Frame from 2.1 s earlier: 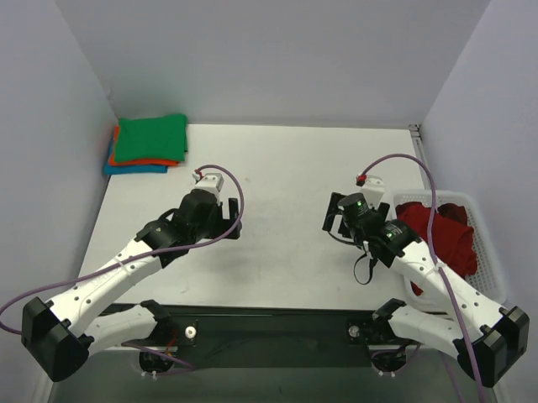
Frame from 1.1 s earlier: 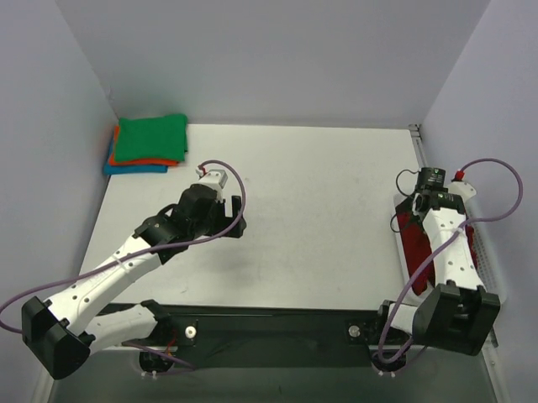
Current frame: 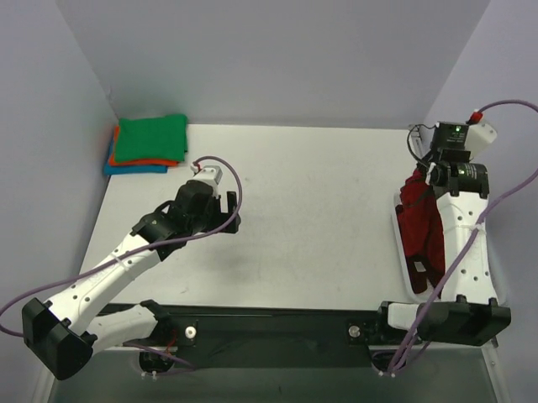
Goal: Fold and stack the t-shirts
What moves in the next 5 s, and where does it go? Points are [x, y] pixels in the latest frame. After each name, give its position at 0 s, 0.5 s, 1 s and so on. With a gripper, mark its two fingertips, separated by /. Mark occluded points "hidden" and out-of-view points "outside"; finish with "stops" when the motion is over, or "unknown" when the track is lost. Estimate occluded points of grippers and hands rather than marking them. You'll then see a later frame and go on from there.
red t-shirt: [430, 221] [384, 127] [300, 185] [292, 201] [292, 201] [292, 201] [292, 201] [292, 201] [289, 198] [276, 173] [266, 148]
left gripper: [235, 231]/[232, 192] [225, 216]/[219, 178] [229, 212]/[218, 176] [243, 224]/[232, 192] [257, 202]/[248, 172] [266, 173]/[263, 147] [261, 178]/[267, 163] [259, 178]/[264, 170] [247, 166]/[252, 159] [216, 127]/[220, 120] [189, 93]/[192, 87]
right gripper: [419, 170]/[424, 165] [413, 83]/[414, 68] [338, 127]/[362, 91] [301, 225]/[305, 194] [300, 229]/[307, 200] [326, 207]/[342, 179] [329, 203]/[346, 179] [323, 200]/[331, 190] [326, 191]/[331, 185] [350, 144]/[352, 137] [369, 102]/[369, 94]

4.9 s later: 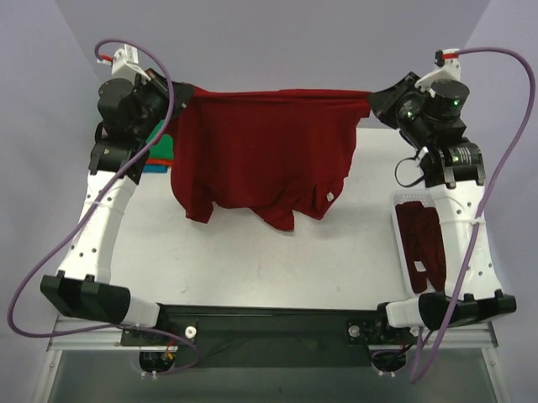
red t-shirt: [265, 151] [276, 130] [262, 160] [248, 183] [245, 186] [248, 188] [264, 195] stops
left gripper: [190, 94]/[192, 87] [186, 89]/[188, 83] [184, 164]/[187, 157] [168, 217]/[171, 209] [166, 225]/[169, 217] [166, 227]/[170, 217] [167, 236]/[177, 221] [173, 243]/[183, 228] stops
right gripper: [370, 103]/[370, 95] [366, 96]/[365, 88] [347, 183]/[350, 173] [326, 226]/[345, 203] [290, 242]/[297, 225] [290, 239]/[294, 231] [334, 223]/[339, 210] [318, 245]/[323, 219] [314, 260]/[319, 234] [310, 264]/[316, 236] [306, 254]/[311, 229]

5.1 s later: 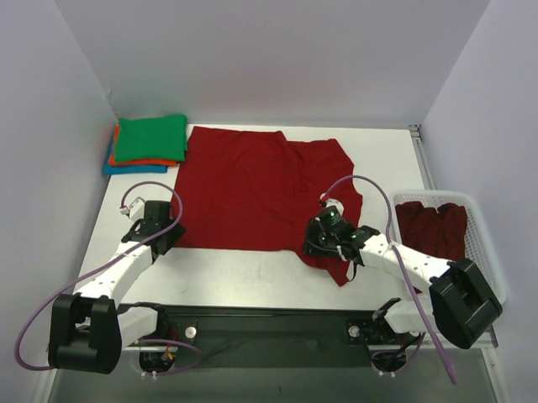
right gripper: [304, 251]/[310, 227] [304, 262]/[310, 238] [313, 261]/[319, 236] [312, 252]/[318, 228] [306, 251]/[313, 232] [291, 265]/[298, 240] [312, 256]/[318, 235] [322, 252]/[326, 234] [302, 267]/[305, 241] [339, 243]/[352, 216] [347, 240]/[362, 213]

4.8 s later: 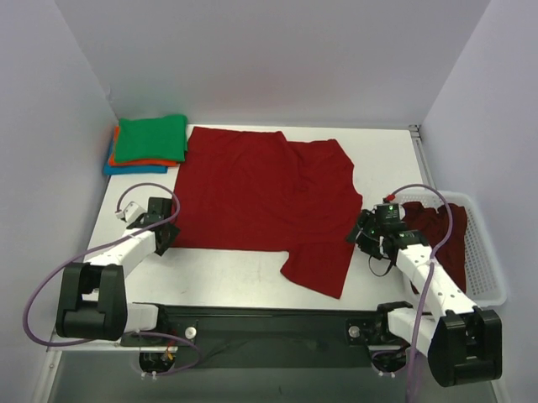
red t-shirt: [268, 199] [268, 199] [268, 198] [265, 176] [264, 179] [270, 165] [273, 157] [274, 158] [272, 176] [274, 193] [275, 192]
left gripper: [165, 250]/[179, 230] [170, 241]/[177, 228] [170, 229]/[174, 222] [138, 154]/[136, 145] [115, 103]/[109, 87] [155, 77]/[154, 68] [160, 121]/[161, 114] [164, 167]/[167, 161] [160, 200]/[163, 194] [158, 223]/[162, 217] [166, 219]/[170, 211]
right gripper: [348, 240]/[363, 212] [345, 238]/[361, 215] [352, 234]/[358, 224] [382, 172]/[381, 162] [420, 132]/[419, 116] [379, 90]/[378, 79] [371, 133]/[371, 124] [364, 177]/[365, 170] [367, 215]/[367, 208] [370, 237]/[372, 230] [365, 226]/[366, 219]

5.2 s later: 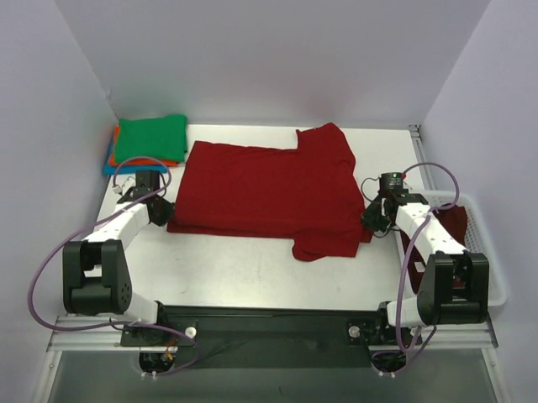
left gripper: [169, 218]/[173, 209] [172, 213]/[176, 204] [175, 208]/[178, 199] [172, 208]/[183, 189] [172, 219]/[192, 193] [196, 232]/[213, 210] [283, 245]/[276, 218] [305, 247]/[300, 227] [309, 234]/[307, 227] [307, 222]/[309, 217] [307, 215]/[310, 211]
right gripper: [363, 222]/[364, 215] [362, 217]/[362, 210] [360, 212]/[361, 205] [360, 207]/[370, 190] [338, 221]/[352, 196] [316, 249]/[322, 224] [342, 238]/[351, 217] [347, 240]/[356, 219] [345, 242]/[353, 224] [343, 241]/[353, 223] [340, 231]/[351, 211]

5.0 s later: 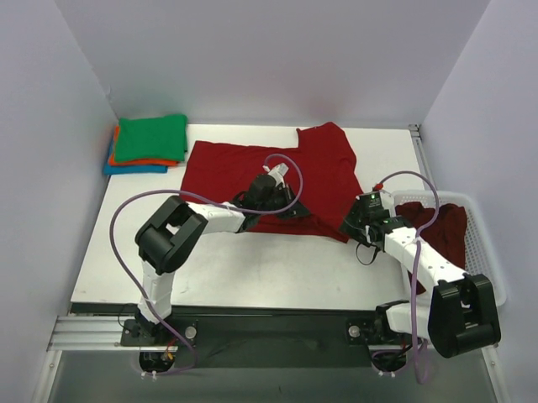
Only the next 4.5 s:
left gripper: [307, 216]/[309, 212] [308, 211]/[312, 207] [309, 211]/[313, 207] [309, 211]/[313, 207] [309, 211]/[313, 207] [309, 212]/[313, 207] [309, 211]/[312, 207] [309, 205]/[311, 201] [311, 189]/[314, 185] [311, 186]/[314, 182]
right gripper: [340, 230]/[351, 210] [335, 241]/[346, 220] [340, 240]/[349, 225] [342, 237]/[348, 228] [341, 237]/[346, 228] [339, 238]/[344, 229] [342, 236]/[346, 229] [344, 211]/[348, 204] [346, 189]/[350, 182] [347, 183]/[350, 176]

